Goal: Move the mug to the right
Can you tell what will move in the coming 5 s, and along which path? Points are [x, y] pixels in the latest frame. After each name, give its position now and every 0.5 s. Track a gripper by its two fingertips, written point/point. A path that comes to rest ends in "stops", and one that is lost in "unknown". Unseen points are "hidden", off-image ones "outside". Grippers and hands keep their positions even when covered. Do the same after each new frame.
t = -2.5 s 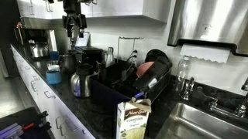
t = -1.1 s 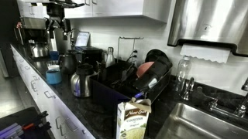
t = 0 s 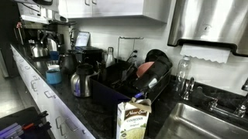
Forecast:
teal mug: [54, 77] [54, 77] [54, 77] [54, 77] [54, 77] [54, 77] [52, 75] [51, 73] [56, 65] [60, 53] [66, 44]
black robot gripper: [43, 47]/[59, 49] [45, 54]/[61, 55] [46, 60]/[62, 62] [48, 67]/[63, 69] [48, 73]/[62, 75] [51, 76]/[61, 78] [54, 76]/[57, 77] [55, 74]/[56, 75] [60, 66]/[62, 67] [64, 53]/[66, 54] [69, 45]/[72, 46]

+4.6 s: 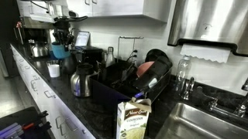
teal mug: [61, 50] [67, 43] [62, 41] [63, 41] [73, 39] [95, 34] [100, 35] [104, 36] [109, 43] [124, 57] [138, 65]
black robot gripper: [65, 51]/[67, 51] [70, 44]/[72, 45] [66, 43]/[69, 44] [67, 44]/[69, 44] [76, 41]/[79, 42] [97, 35]/[99, 36] [102, 36]/[103, 38] [105, 38]/[105, 39] [107, 46]/[105, 47] [119, 61]/[116, 63] [131, 71]/[127, 72]

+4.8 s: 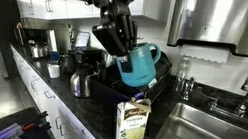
teal mug: [137, 65] [138, 66] [146, 75] [169, 96] [175, 102] [174, 106] [171, 118] hidden hidden hidden hidden
black robot gripper: [130, 71]/[127, 72] [131, 71]/[128, 73] [137, 81]/[133, 82] [155, 101]/[151, 102] [160, 107]/[157, 109] [159, 110]/[155, 112] [155, 121]/[152, 123] [155, 134]/[152, 134] [154, 137]/[151, 137] stops

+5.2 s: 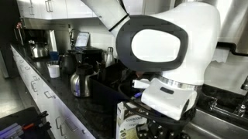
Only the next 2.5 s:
black robot gripper: [157, 137]/[153, 137] [154, 137]/[150, 137] [159, 137]/[143, 137] [167, 137]/[133, 137] [179, 137]/[130, 137] [177, 137]/[124, 137]

